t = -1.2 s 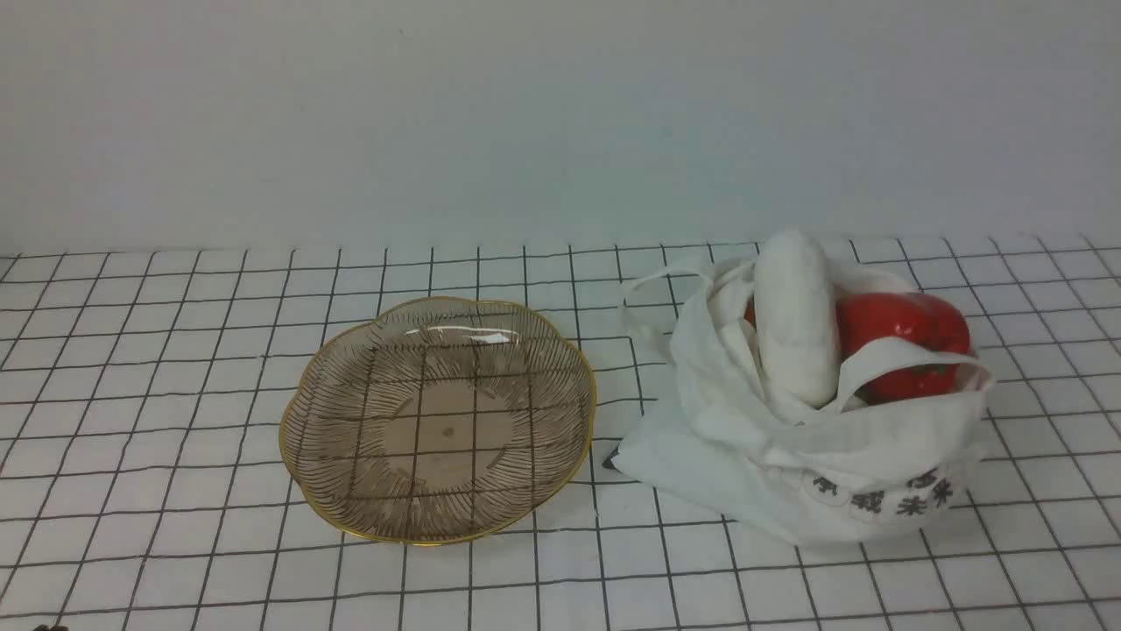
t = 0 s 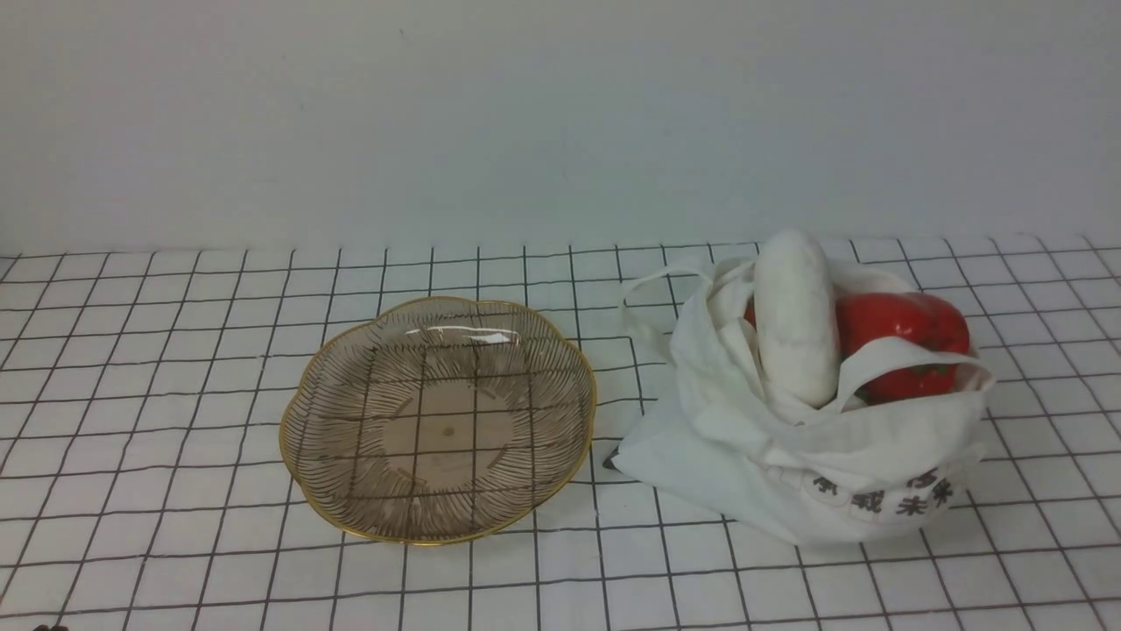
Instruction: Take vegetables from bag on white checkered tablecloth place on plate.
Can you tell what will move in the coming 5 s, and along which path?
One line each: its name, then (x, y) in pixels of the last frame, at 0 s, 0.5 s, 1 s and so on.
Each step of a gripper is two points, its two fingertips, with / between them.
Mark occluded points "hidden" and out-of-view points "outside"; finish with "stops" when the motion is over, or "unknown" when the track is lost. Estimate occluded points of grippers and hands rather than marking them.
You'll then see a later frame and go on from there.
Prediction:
white radish with green leaves: (797, 330) (797, 330) (797, 330) (797, 330) (799, 327) (788, 285) (665, 199) (455, 353) (464, 421) (469, 400) (469, 400)
robot's right gripper: outside outside outside (881, 214)/(901, 213) (746, 271)/(821, 261) (762, 212)/(816, 203) (580, 25)/(640, 18) (404, 270)/(460, 254) (393, 321)/(470, 298) (724, 99)/(730, 97) outside

